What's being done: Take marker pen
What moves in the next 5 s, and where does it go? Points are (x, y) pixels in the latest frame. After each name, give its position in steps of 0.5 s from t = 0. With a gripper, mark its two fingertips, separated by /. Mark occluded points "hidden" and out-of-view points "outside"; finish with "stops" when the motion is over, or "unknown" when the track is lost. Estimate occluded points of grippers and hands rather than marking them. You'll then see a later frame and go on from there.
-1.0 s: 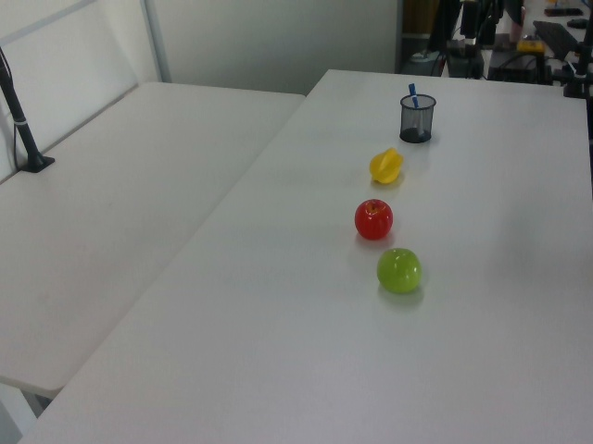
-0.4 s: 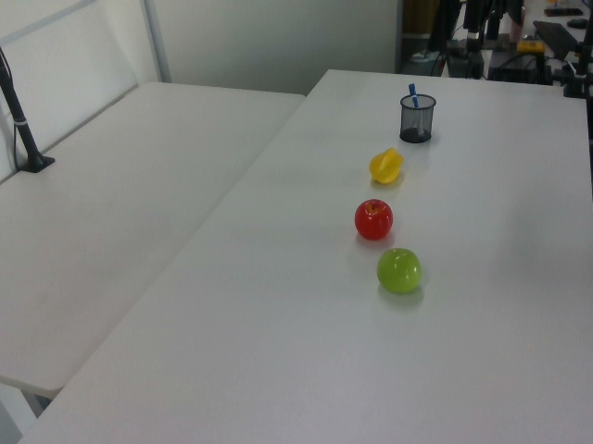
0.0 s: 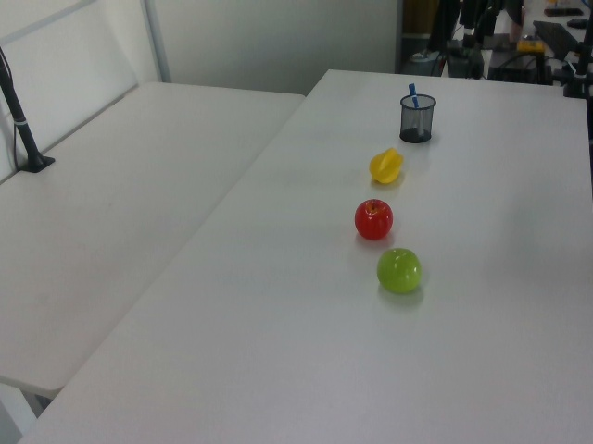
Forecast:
blue and white marker pen: (417, 110) (417, 110) (417, 110) (417, 110) (417, 110) (417, 110) (417, 110) (418, 110) (420, 110) (416, 89) (409, 49)
gripper: (486, 35)/(467, 46) (468, 27)/(446, 38) (445, 36)/(421, 43) (433, 49)/(410, 57) (425, 69)/(405, 76) (424, 77)/(408, 83) (427, 78)/(412, 84) (423, 85)/(411, 91) (414, 88)/(410, 90) (407, 71)/(403, 72) (406, 7)/(402, 7)

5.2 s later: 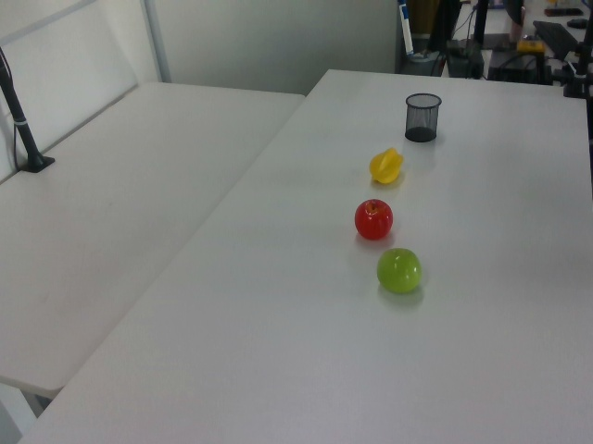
blue and white marker pen: (406, 28) (434, 71) (461, 121) (467, 176) (468, 203) (463, 217) (456, 228) (453, 234) stops
gripper: outside (415, 30)/(411, 31) (436, 103)/(434, 105) (437, 167)/(435, 170) (437, 192)/(435, 195) (431, 210)/(429, 213) (428, 210)/(425, 219) (422, 183)/(413, 203) (446, 90)/(431, 105) (476, 55)/(461, 69) unknown

